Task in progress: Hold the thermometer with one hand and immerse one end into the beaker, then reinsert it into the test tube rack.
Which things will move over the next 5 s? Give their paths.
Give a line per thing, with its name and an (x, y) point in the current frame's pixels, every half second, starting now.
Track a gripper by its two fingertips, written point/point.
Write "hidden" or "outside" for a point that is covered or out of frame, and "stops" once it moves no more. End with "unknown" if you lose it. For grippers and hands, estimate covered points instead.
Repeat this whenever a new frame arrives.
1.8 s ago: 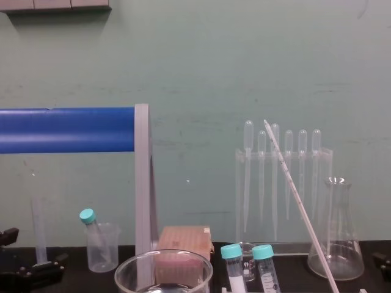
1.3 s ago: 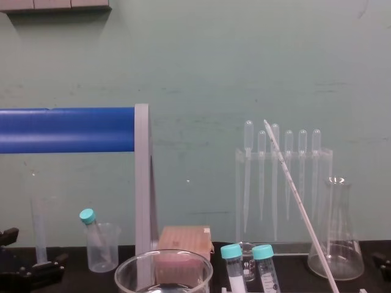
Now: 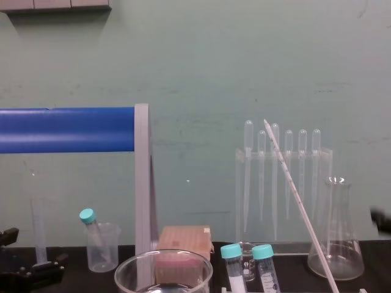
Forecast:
right gripper: (374, 216)/(390, 219) (331, 93)/(373, 95) (284, 83)/(335, 82) (264, 123)/(310, 123) (258, 154)/(298, 153) (253, 165)/(292, 162) (252, 166)/(291, 164) (255, 166)/(290, 164) (263, 165)/(286, 164) (274, 165)/(279, 164) (276, 158)/(281, 157)

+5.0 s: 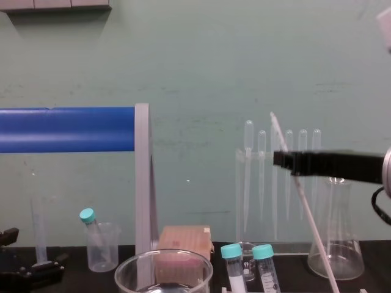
glass thermometer with red bulb: (316, 233) (276, 177) (235, 122) (195, 66) (168, 141) (163, 167) (160, 182) stops
right gripper: (276, 158)/(281, 157) outside outside outside (155, 43)/(162, 46) (147, 85)/(154, 87) (141, 106)/(148, 107) stops

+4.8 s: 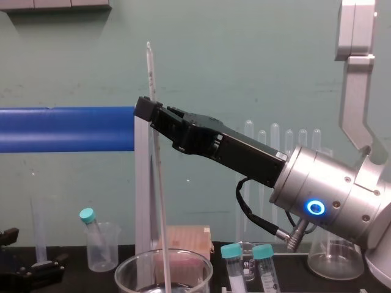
glass thermometer with red bulb: (159, 184) (159, 184) (159, 184) (159, 184) (159, 184) (159, 184) (159, 184) (159, 184) (159, 184) (159, 184) (156, 174)
right gripper: (141, 107)/(148, 109) (141, 107)/(148, 109) (141, 107)/(148, 109) (141, 107)/(148, 109) (141, 107)/(148, 109) (141, 107)/(148, 109) (141, 107)/(148, 109) (141, 107)/(148, 109) (141, 107)/(148, 109) (141, 107)/(148, 109) (138, 97)/(146, 98)

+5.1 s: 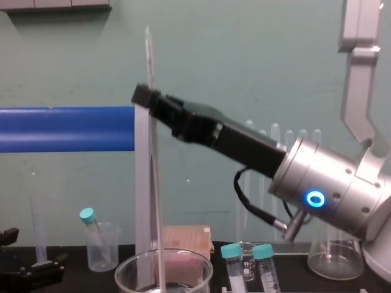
glass thermometer with red bulb: (156, 172) (166, 78) (285, 93) (379, 109) (368, 133) (358, 157) (351, 181) (349, 205) (349, 213) stops
right gripper: (138, 95)/(145, 96) outside outside (368, 15)/(375, 18) (357, 44)/(364, 47) (346, 74)/(352, 76) (337, 103)/(344, 104) (332, 131)/(339, 131) (332, 139)/(339, 139) stops

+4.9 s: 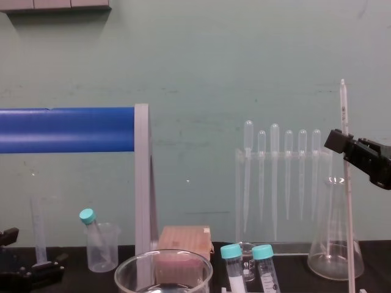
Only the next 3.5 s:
glass thermometer with red bulb: (349, 214) (348, 214) (345, 217) (328, 233) (326, 237) stops
right gripper: (332, 140)/(339, 140) (321, 139)/(339, 136) (318, 141)/(345, 136) (318, 141)/(345, 136) (329, 140)/(360, 135) (362, 181)/(379, 175) (384, 212)/(390, 208) (383, 214)/(390, 209)

